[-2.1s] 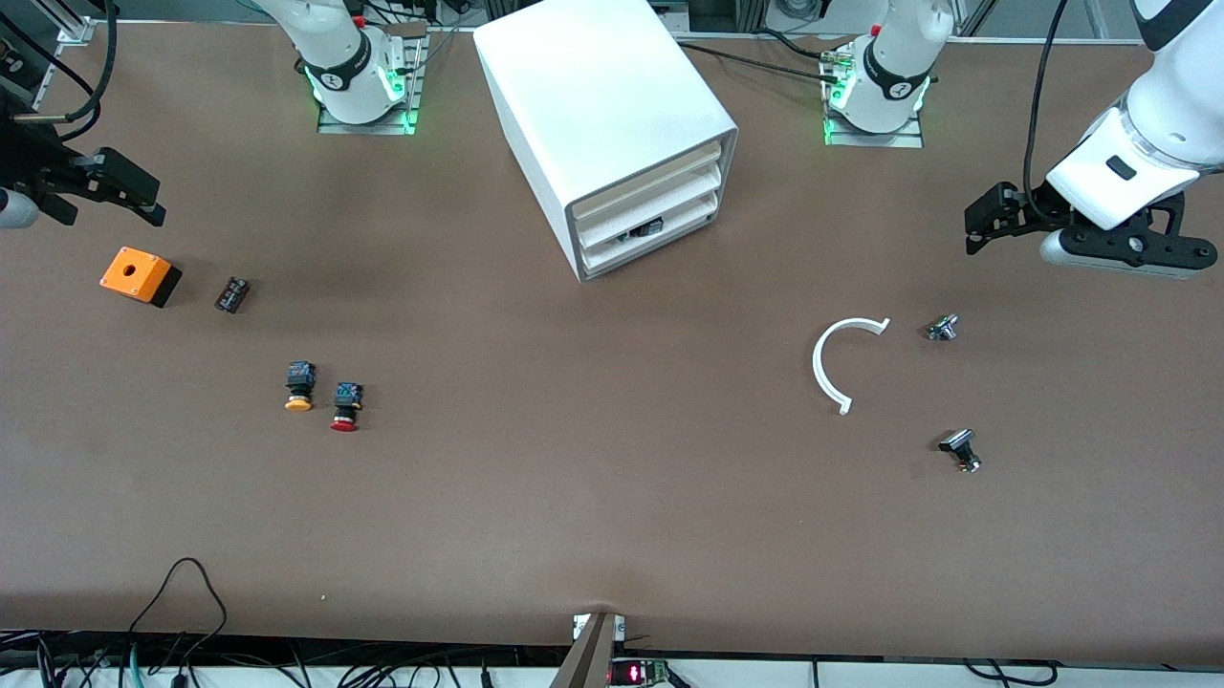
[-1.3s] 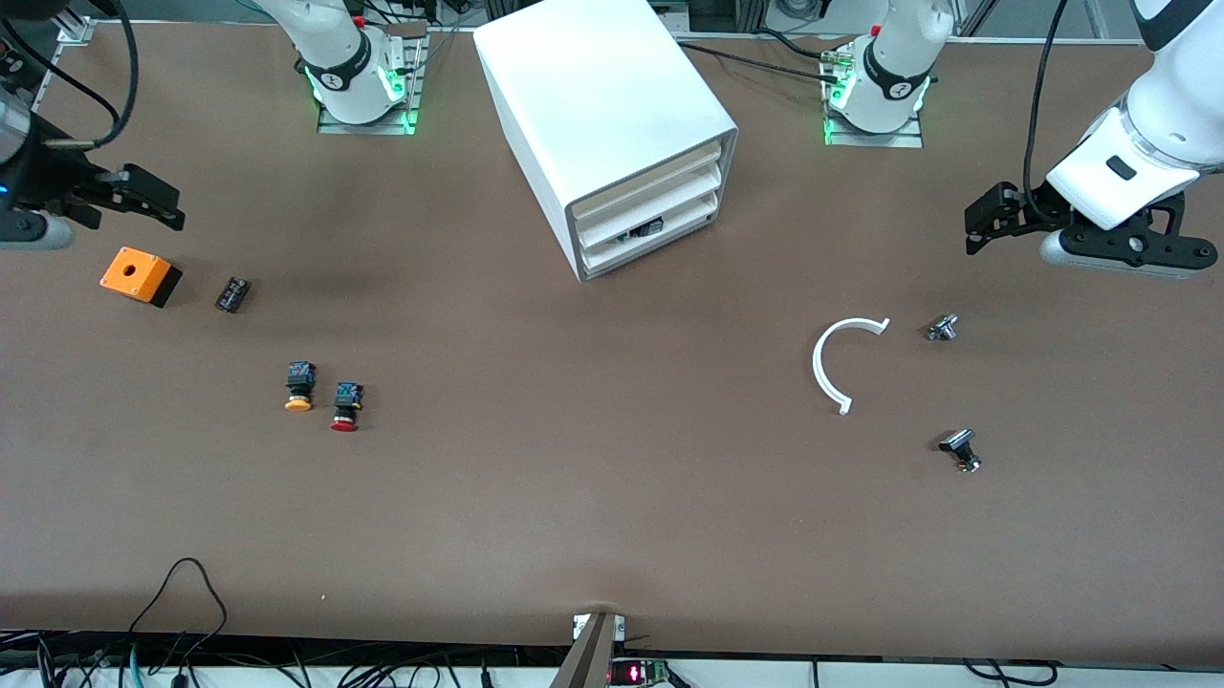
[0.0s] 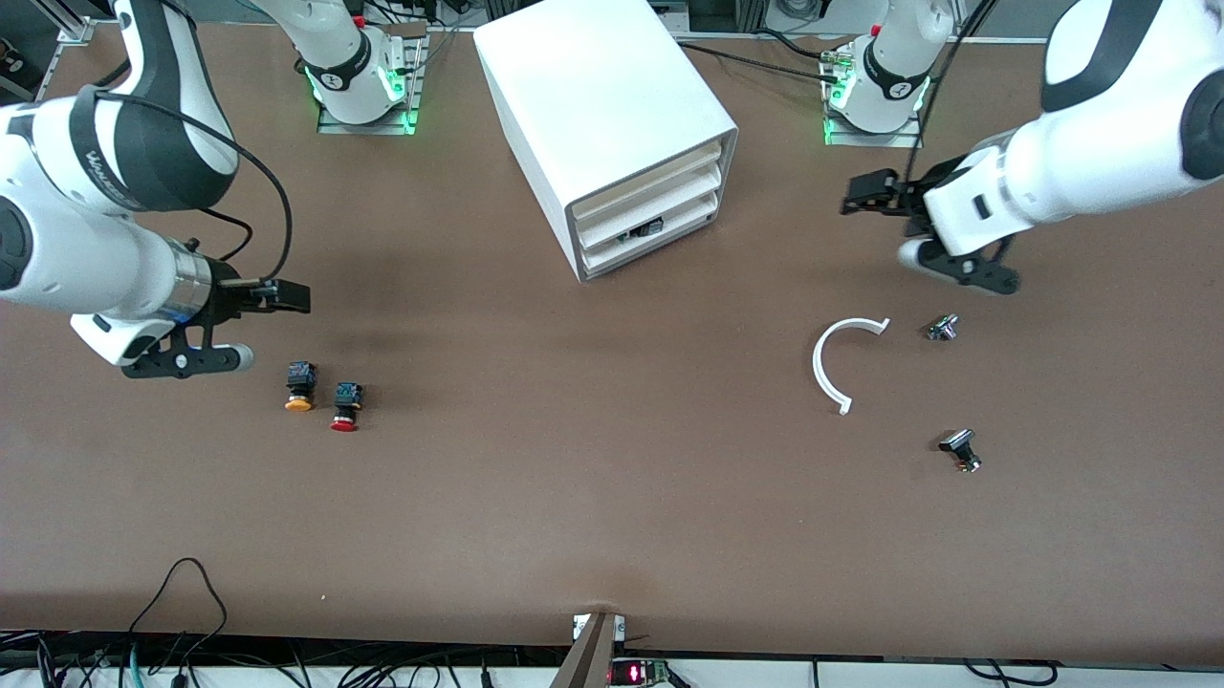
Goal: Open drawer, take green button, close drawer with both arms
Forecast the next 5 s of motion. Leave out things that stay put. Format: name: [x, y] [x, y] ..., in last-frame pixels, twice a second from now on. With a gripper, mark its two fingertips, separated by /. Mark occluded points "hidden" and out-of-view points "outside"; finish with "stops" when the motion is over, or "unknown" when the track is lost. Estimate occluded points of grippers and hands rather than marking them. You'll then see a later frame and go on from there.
white drawer: [625, 185] [625, 185] [625, 185] [625, 185] [625, 185] [625, 185] [625, 185] [625, 185] [632, 197] [661, 243] [667, 255]
green push button: [641, 229] [641, 229] [641, 229] [641, 229] [641, 229] [641, 229] [641, 229] [641, 229] [647, 239] [672, 280] [679, 295]
robot's left gripper: [846, 208]/[904, 228] [771, 232]/[810, 259] [758, 242]/[773, 268] [714, 243]/[726, 264] [687, 227]/[697, 247] [680, 223]/[687, 243] [665, 215]/[672, 232] [664, 214]/[669, 227] [669, 226]/[670, 231] [710, 285]/[712, 290] [719, 311]/[723, 323]
robot's right gripper: [240, 310]/[304, 306] [289, 321]/[352, 323] [335, 326]/[394, 339] [376, 331]/[432, 349] [405, 329]/[458, 351] [418, 325]/[470, 348] [424, 324]/[474, 349] [438, 323]/[488, 348] [444, 331]/[493, 357] [467, 331]/[514, 360] [552, 319]/[594, 356]

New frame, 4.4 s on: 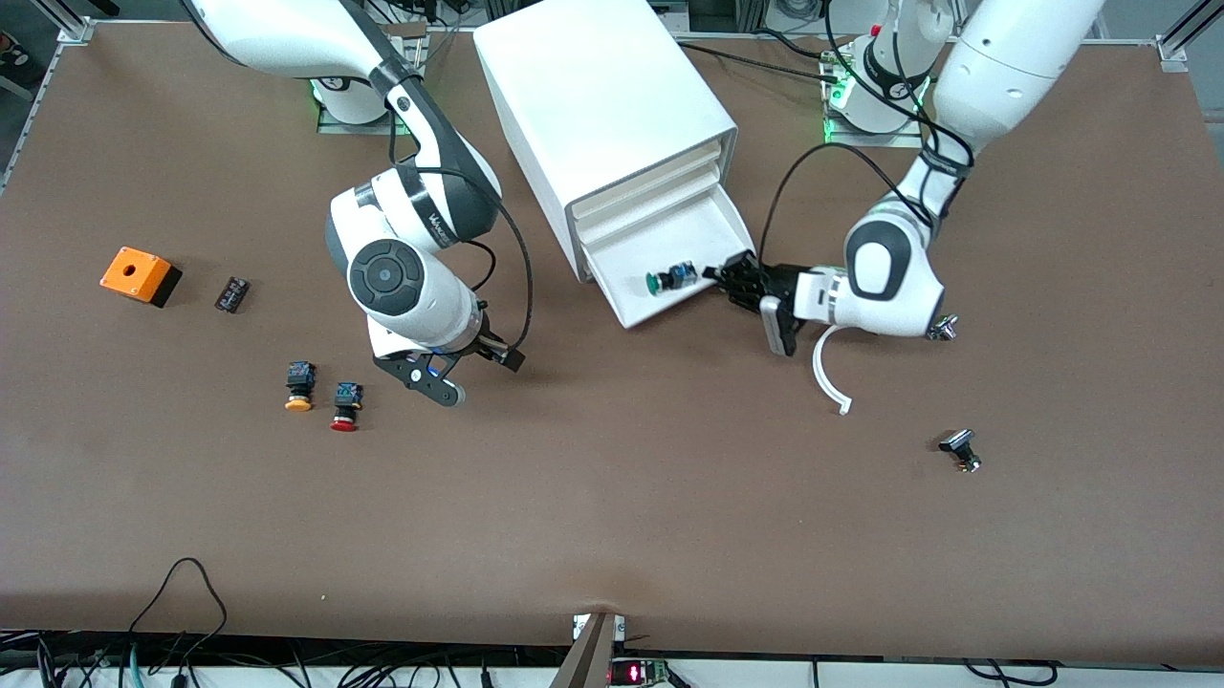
white drawer: [660, 241] [666, 253] [672, 265] stops
green push button: [671, 277] [678, 292] [685, 307] [687, 317] [685, 318] [678, 323] [658, 335] [628, 349] [516, 379] [428, 396] [398, 399]
robot's left gripper: [702, 275]/[704, 279] [719, 309]/[722, 317] [737, 313]/[747, 348] [781, 314]/[801, 353] [827, 319]/[870, 347] [880, 338]/[937, 365] [901, 369]/[963, 394] [864, 373]/[931, 379] [805, 389]/[867, 387] [750, 384]/[805, 372] [705, 363]/[753, 347]
robot's right gripper: [461, 331]/[508, 359] [543, 321]/[585, 358] [602, 308]/[639, 348] [657, 287]/[687, 328] [676, 287]/[705, 325] [683, 299]/[698, 319] [689, 309]/[700, 323] [636, 335]/[650, 348] [527, 359]/[546, 366] [412, 386]/[430, 387] [382, 387]/[400, 386]

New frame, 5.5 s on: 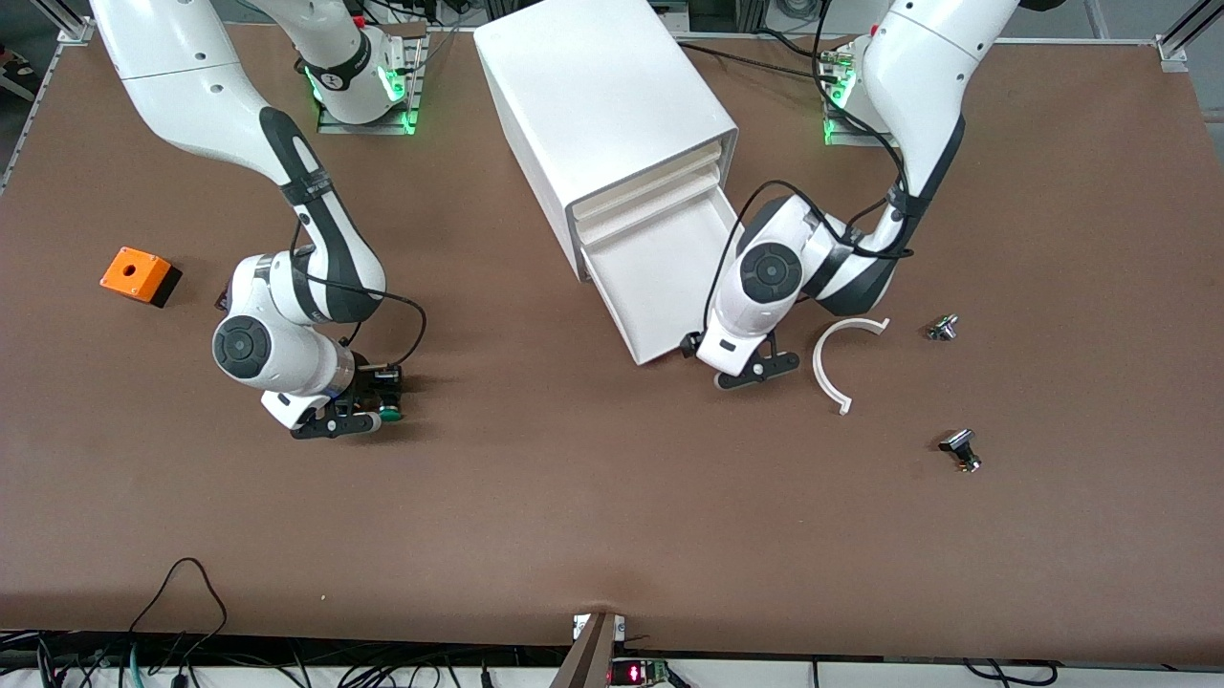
white drawer: [675, 271] [664, 250] [650, 226] [639, 206] [630, 193] stops
robot's left gripper: [695, 351]/[742, 337] [678, 326]/[724, 310] [666, 296]/[712, 280] [656, 283]/[701, 267] [649, 258]/[695, 242] [643, 247]/[690, 232] [641, 244]/[687, 228] [645, 250]/[691, 233] [726, 291]/[781, 270] [817, 283]/[884, 283] [971, 293]/[1046, 313]
robot's right gripper: [372, 388]/[395, 386] [341, 400]/[391, 394] [270, 374]/[332, 365] [193, 323]/[267, 317] [147, 253]/[229, 252] [115, 234]/[197, 238] [84, 195]/[168, 206] [81, 175]/[165, 189] [87, 182]/[170, 196] [97, 187]/[178, 199] [101, 188]/[180, 200]

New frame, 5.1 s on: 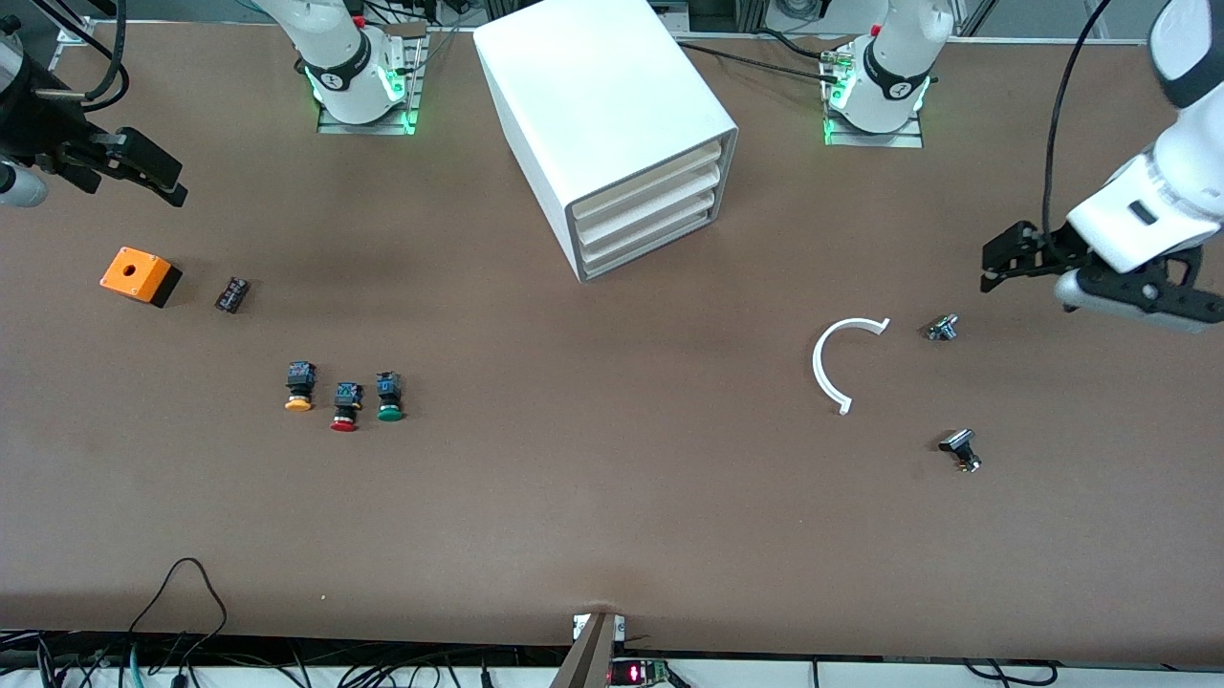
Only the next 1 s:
robot's left gripper: [984, 286]/[1060, 305] [1008, 269]/[1085, 285] [1004, 276]/[1083, 292]

